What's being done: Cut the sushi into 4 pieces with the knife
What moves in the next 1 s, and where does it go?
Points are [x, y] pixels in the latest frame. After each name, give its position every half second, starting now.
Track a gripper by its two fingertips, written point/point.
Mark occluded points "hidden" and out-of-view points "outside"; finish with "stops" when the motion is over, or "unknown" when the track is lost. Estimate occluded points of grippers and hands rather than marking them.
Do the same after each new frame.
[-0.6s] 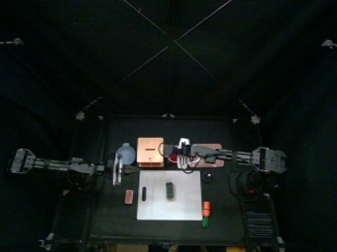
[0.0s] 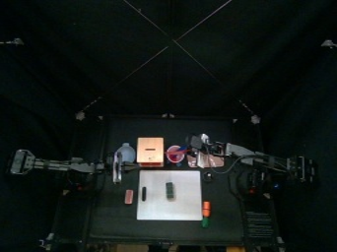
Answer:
red knife: [183, 151] [177, 165] [175, 170]
left gripper: [140, 168]/[140, 167] [150, 174]/[148, 160] [166, 177]/[163, 164]
right gripper: [181, 152]/[181, 150] [187, 165]/[187, 163] [183, 170]/[183, 168]

